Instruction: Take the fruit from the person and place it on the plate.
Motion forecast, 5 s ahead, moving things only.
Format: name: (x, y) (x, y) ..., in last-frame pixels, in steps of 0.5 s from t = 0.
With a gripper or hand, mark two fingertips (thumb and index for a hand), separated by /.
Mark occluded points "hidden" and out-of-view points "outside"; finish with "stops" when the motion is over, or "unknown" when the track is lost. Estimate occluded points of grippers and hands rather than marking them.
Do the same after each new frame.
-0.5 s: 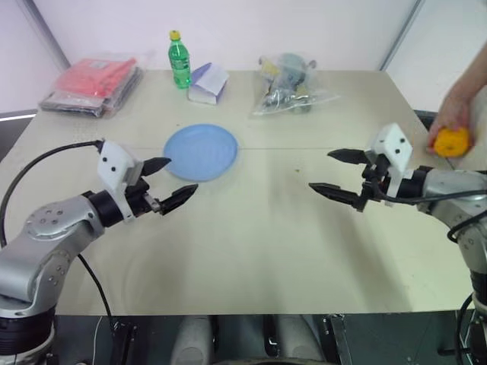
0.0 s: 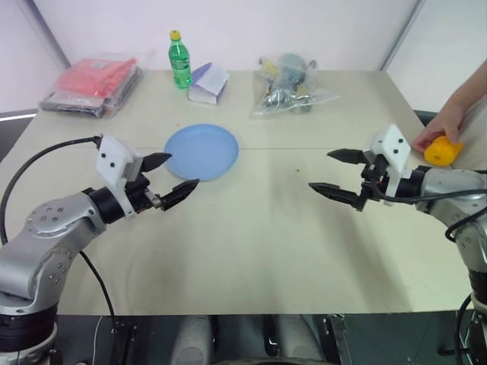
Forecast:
orange toy fruit: (443, 151) (395, 115) (346, 80) (256, 26) (218, 47) (211, 60) (208, 62) (207, 62) (195, 79) (184, 95) (177, 116)
left gripper: (172, 155)/(199, 179) (170, 155)/(198, 179) (169, 155)/(197, 179) (168, 151)/(196, 176) (166, 135)/(197, 162) (160, 79)/(199, 116) (176, 51)/(214, 96) (199, 43)/(232, 90) (188, 64)/(216, 98) (176, 84)/(200, 106) (168, 109)/(190, 121)
right gripper: (326, 154)/(308, 184) (327, 153)/(308, 183) (327, 152)/(309, 182) (322, 147)/(303, 173) (295, 125)/(273, 136) (293, 118)/(268, 129) (291, 114)/(267, 127) (287, 111)/(263, 125) (285, 121)/(261, 139) (283, 131)/(259, 152) (278, 139)/(255, 163)
human hand: (455, 143)/(414, 147) (411, 111)/(369, 110) (367, 79)/(325, 74) (278, 31)/(235, 19) (238, 51)/(196, 37) (230, 62)/(188, 47) (227, 64)/(182, 47) (225, 64)/(179, 48) (308, 97)/(263, 84) (391, 131)/(346, 120) (456, 157)/(405, 144)

